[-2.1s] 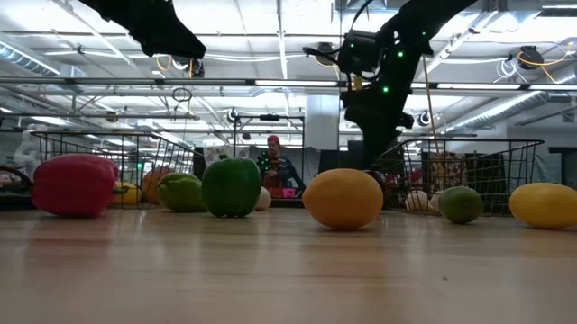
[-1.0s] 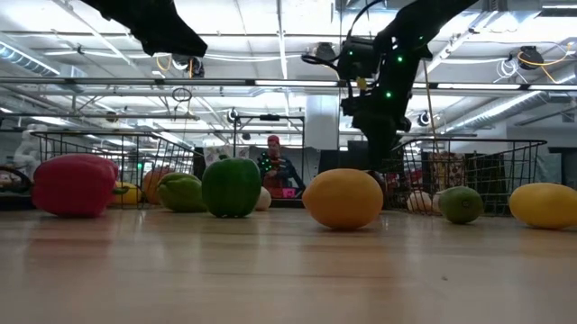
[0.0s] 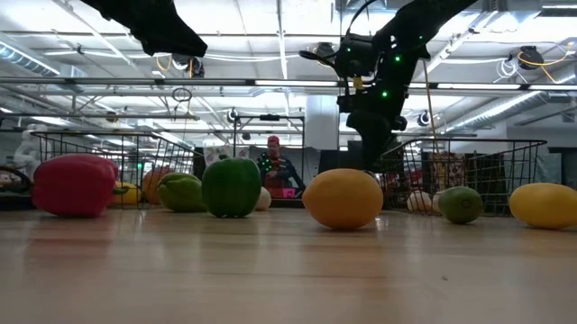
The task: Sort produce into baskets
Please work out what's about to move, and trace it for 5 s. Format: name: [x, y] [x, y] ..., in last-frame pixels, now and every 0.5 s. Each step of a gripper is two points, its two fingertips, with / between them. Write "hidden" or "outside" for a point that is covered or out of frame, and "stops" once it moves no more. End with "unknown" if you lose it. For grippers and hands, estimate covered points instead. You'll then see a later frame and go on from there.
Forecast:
robot's right gripper: [364, 168]/[367, 166] [361, 166]/[363, 165] [360, 165]/[360, 165] [360, 160]/[360, 160] [358, 162]/[364, 161] [355, 168]/[359, 168] [356, 166]/[360, 165] [350, 159]/[354, 158] [351, 172]/[356, 171] [353, 172]/[353, 171] [339, 163]/[339, 163]

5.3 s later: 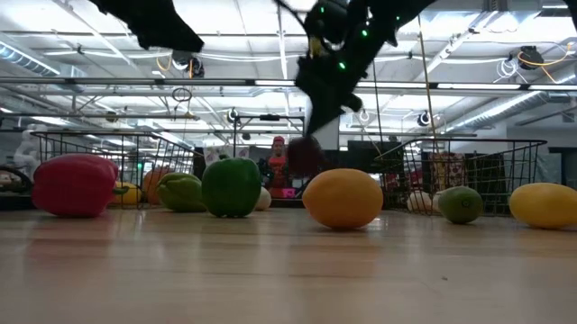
dark purple fruit: [305, 157] [243, 86] [272, 187] [279, 190] [285, 193] stops
robot's left gripper: [200, 51]/[202, 46] [183, 29]/[184, 22] [177, 19]/[178, 11] [177, 29]/[178, 22] stops
robot's right gripper: [306, 134]/[306, 134] [254, 67]/[254, 67] [233, 86]/[233, 86] [316, 144]/[317, 144] [325, 178]/[328, 177] [316, 175]/[319, 172] [311, 171]/[314, 169] [310, 172]/[313, 170] [306, 185]/[308, 183] [299, 181]/[301, 179] [301, 182]/[303, 180]

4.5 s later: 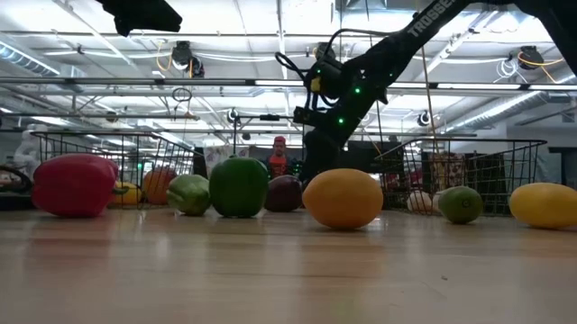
dark purple fruit: [282, 193] [282, 193] [282, 193] [282, 193] [274, 193] [268, 193] stops
robot's right gripper: [299, 181]/[301, 179] [301, 182]/[303, 180] [300, 181]/[302, 180] [301, 182]/[303, 181] [300, 197]/[301, 196] [289, 177]/[292, 177] [288, 176]/[293, 177] [282, 172]/[288, 173] [283, 180]/[289, 180] [282, 188]/[288, 189] [278, 185]/[284, 185]

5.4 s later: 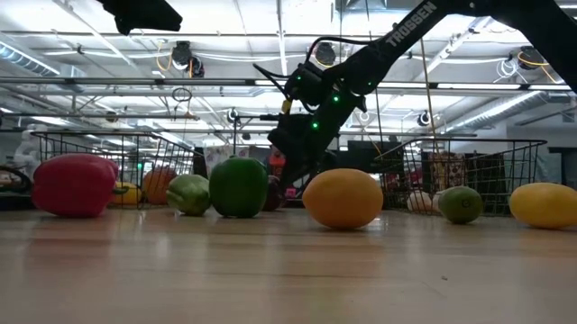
dark purple fruit: [268, 193] [258, 176] [245, 155] [200, 88] [157, 110] [140, 157] [133, 189] stops
robot's left gripper: [180, 29]/[181, 21] [180, 29]/[180, 22] [174, 25]/[176, 19] [165, 13]/[166, 6] [164, 11]/[165, 3] [160, 15]/[161, 8] [159, 19]/[160, 12] [157, 27]/[158, 19] [163, 34]/[164, 28] [215, 53]/[217, 48] [220, 68]/[220, 62]
robot's right gripper: [280, 185]/[281, 185] [281, 181]/[281, 181] [259, 138]/[259, 138] [221, 69]/[221, 69] [167, 101]/[167, 101] [164, 129]/[167, 131] [197, 114]/[205, 118] [289, 107]/[294, 107] [347, 138]/[348, 133] [332, 126]/[334, 128] [340, 88]/[340, 96]

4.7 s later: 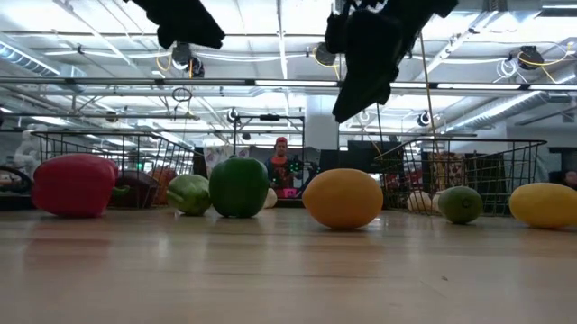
orange citrus fruit: [343, 199] [343, 199] [343, 199] [343, 199] [343, 199] [343, 199] [335, 187] [299, 127] [263, 67] [222, 55] [173, 116]
robot's left gripper: [220, 46]/[222, 38] [219, 84]/[219, 78] [223, 100]/[221, 96] [224, 100]/[221, 98] [211, 110]/[207, 109] [203, 114]/[199, 114] [150, 128]/[143, 125] [160, 121]/[154, 120] [130, 85]/[120, 79] [110, 59]/[97, 52] [114, 56]/[102, 49]
robot's right gripper: [335, 115]/[337, 121] [347, 76]/[346, 86] [372, 84]/[369, 91] [354, 104]/[352, 109] [361, 136]/[344, 140] [358, 189]/[340, 178] [354, 200]/[337, 189] [350, 227]/[336, 214] [264, 118]/[266, 107] [220, 47]/[233, 56] [158, 98]/[175, 105]

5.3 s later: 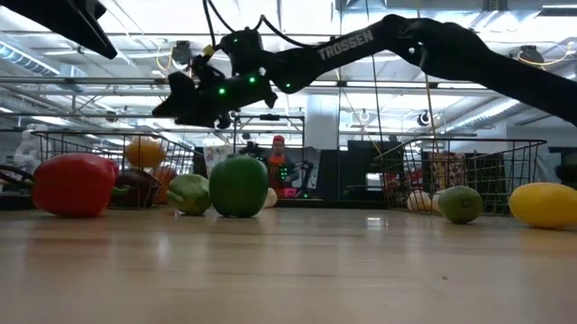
orange citrus fruit: [144, 152] [153, 169] [161, 186] [164, 193] stops
robot's left gripper: [114, 56]/[101, 49] [113, 57]/[101, 51] [112, 59]/[101, 53] [96, 78]/[88, 73] [86, 100]/[79, 97] [67, 105]/[59, 100] [48, 111]/[39, 105] [41, 129]/[32, 128] [49, 147]/[39, 150] [53, 146]/[45, 148] [63, 142]/[56, 144]
robot's right gripper: [154, 110]/[174, 119] [231, 37]/[242, 51] outside/[241, 30] [152, 20]/[178, 52] [129, 60]/[155, 87] [154, 101]/[175, 119] [136, 102]/[160, 119] [115, 148]/[140, 150] [133, 157]/[153, 152] [206, 101]/[206, 111] [221, 131]/[226, 138]

